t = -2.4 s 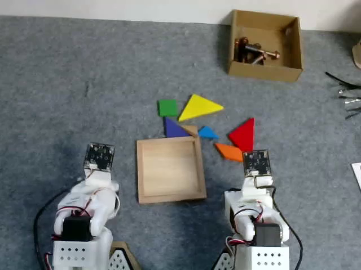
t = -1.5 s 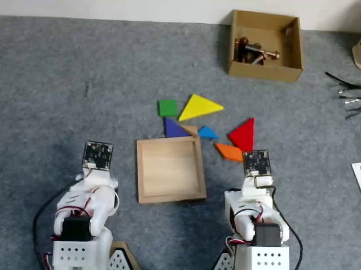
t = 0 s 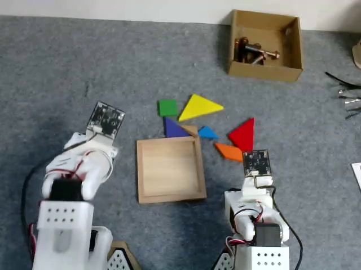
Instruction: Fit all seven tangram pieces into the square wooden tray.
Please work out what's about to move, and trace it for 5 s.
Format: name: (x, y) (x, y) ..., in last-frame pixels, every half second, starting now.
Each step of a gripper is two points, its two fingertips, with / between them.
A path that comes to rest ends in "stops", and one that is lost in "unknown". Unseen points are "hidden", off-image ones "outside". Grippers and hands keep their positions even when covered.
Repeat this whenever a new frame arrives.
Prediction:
purple triangle: (175, 129) (175, 129) (175, 129) (175, 129) (175, 129) hidden hidden (162, 135) (158, 136) (156, 137) (155, 137)
square wooden tray: (171, 169) (171, 169) (171, 169) (171, 169) (171, 169) (171, 169) (170, 171) (169, 175) stops
left gripper: (95, 156)/(101, 158) (124, 138)/(132, 141) (150, 127)/(165, 133) (164, 127)/(189, 139) (161, 125)/(183, 135) (160, 126)/(180, 134) (159, 127)/(178, 135) (155, 131)/(175, 139) (152, 134)/(173, 141) (144, 132)/(165, 138) (144, 135)/(168, 141)

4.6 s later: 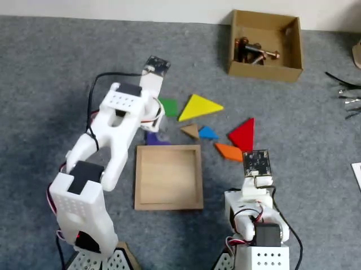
purple triangle: (155, 137) (155, 137) (155, 135) (154, 133) (153, 130) (152, 128) (151, 128) (153, 129) (155, 128) (157, 129) (158, 131)
left gripper: (142, 131)/(164, 138) (144, 136)/(169, 142) (145, 136)/(168, 142) (146, 136)/(167, 142) (144, 131)/(163, 136) (143, 127)/(161, 135) (143, 124)/(159, 137) (143, 127)/(162, 134) (144, 127)/(165, 126) (146, 129)/(167, 127) (148, 133)/(169, 130)

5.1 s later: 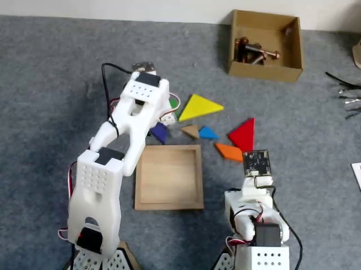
purple triangle: (158, 131) (148, 129) (143, 128) (125, 126) hidden hidden hidden (130, 121) stops
left gripper: (148, 134)/(170, 131) (140, 130)/(158, 129) (135, 129)/(152, 130) (118, 124)/(132, 131) (113, 119)/(127, 128) (114, 119)/(131, 122) (116, 120)/(136, 116) (117, 124)/(139, 114) (119, 124)/(139, 114) (121, 123)/(141, 115) (124, 126)/(149, 118)

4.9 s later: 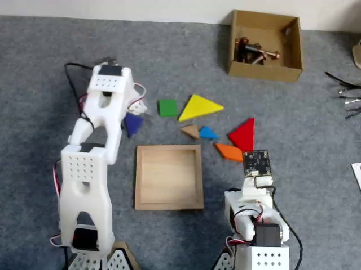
purple triangle: (133, 123) (133, 123) (133, 123) (133, 120) (133, 120) (123, 117) stops
left gripper: (122, 127)/(147, 118) (125, 127)/(151, 120) (125, 128)/(151, 123) (127, 125)/(144, 121) (127, 125)/(143, 120) (116, 123)/(133, 119) (115, 117)/(131, 113) (116, 118)/(140, 111) (113, 120)/(137, 111) stops

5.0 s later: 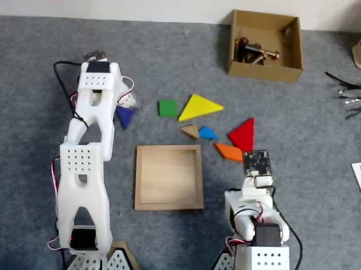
purple triangle: (125, 115) (123, 116) (122, 116) (120, 117) (127, 120) (147, 141) (167, 162) (175, 175) (179, 182) (181, 184) (180, 185)
left gripper: (113, 120)/(137, 110) (114, 119)/(133, 111) (115, 119)/(133, 111) (111, 118)/(131, 113) (119, 121)/(141, 123) (138, 141)/(160, 147) (158, 161)/(179, 170) (166, 174)/(186, 185) (170, 181)/(190, 195) (171, 182)/(191, 198) (171, 182)/(190, 199)

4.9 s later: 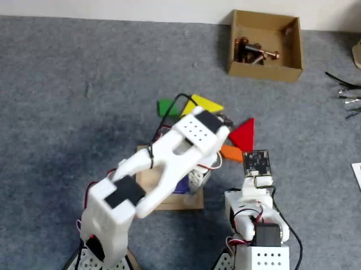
purple triangle: (181, 185) (178, 184) (177, 182) (182, 191) (183, 193) (183, 193) (183, 194) (184, 195) hidden hidden hidden
left gripper: (171, 183)/(190, 199) (169, 180)/(188, 197) (168, 180)/(187, 195) (168, 180)/(189, 196) (167, 180)/(187, 195) (165, 174)/(181, 185) (167, 177)/(178, 184) (173, 189)/(181, 195) (178, 192)/(183, 198) (166, 181)/(172, 185) (155, 169)/(161, 173)

